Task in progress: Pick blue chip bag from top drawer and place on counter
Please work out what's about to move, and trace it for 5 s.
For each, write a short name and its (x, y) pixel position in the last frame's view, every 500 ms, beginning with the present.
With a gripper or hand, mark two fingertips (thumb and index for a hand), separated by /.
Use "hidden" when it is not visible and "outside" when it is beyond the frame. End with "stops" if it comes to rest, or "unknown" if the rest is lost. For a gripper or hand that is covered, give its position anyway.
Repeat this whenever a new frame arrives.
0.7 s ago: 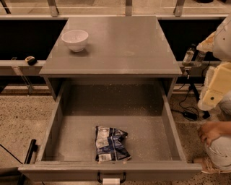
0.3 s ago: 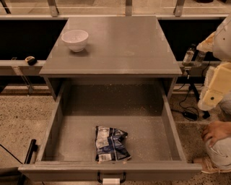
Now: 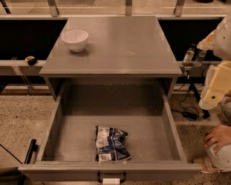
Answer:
blue chip bag: (112, 145) (112, 145) (112, 145) (112, 145) (112, 145) (112, 145) (112, 145) (112, 145) (112, 145) (111, 144) (111, 135)
robot gripper: (197, 47)/(203, 107) (180, 59)/(201, 123) (161, 70)/(191, 132) (144, 84)/(183, 144) (136, 94)/(176, 151) (121, 102)/(163, 149) (102, 114)/(145, 149) (92, 125)/(134, 149) (92, 134)/(126, 152) (99, 146)/(121, 154) (102, 137)/(121, 144)
human hand on the right: (225, 102)/(225, 95) (223, 102)/(222, 96) (222, 102)/(221, 97) (221, 101)/(220, 97) (221, 101)/(220, 97) outside outside outside (222, 101)/(220, 97) stops

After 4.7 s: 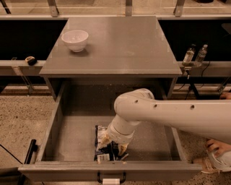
blue chip bag: (110, 144) (112, 130) (113, 116) (114, 103) (114, 101) (116, 91) (119, 74) (124, 56) (131, 45) (136, 38) (137, 37)
robot gripper: (99, 147)/(120, 155) (103, 132)/(121, 139) (106, 117)/(122, 123) (108, 104)/(123, 110) (108, 102)/(123, 108) (112, 91)/(124, 99) (116, 74)/(127, 82) (122, 56)/(131, 64) (128, 44)/(136, 53) (132, 36)/(139, 46) (133, 35)/(140, 44)

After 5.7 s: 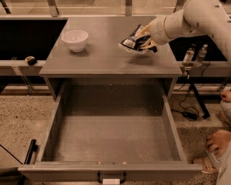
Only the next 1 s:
blue chip bag: (138, 41) (138, 47) (138, 53)
robot gripper: (134, 38)/(141, 47) (135, 26)/(147, 54) (136, 15)/(152, 60)

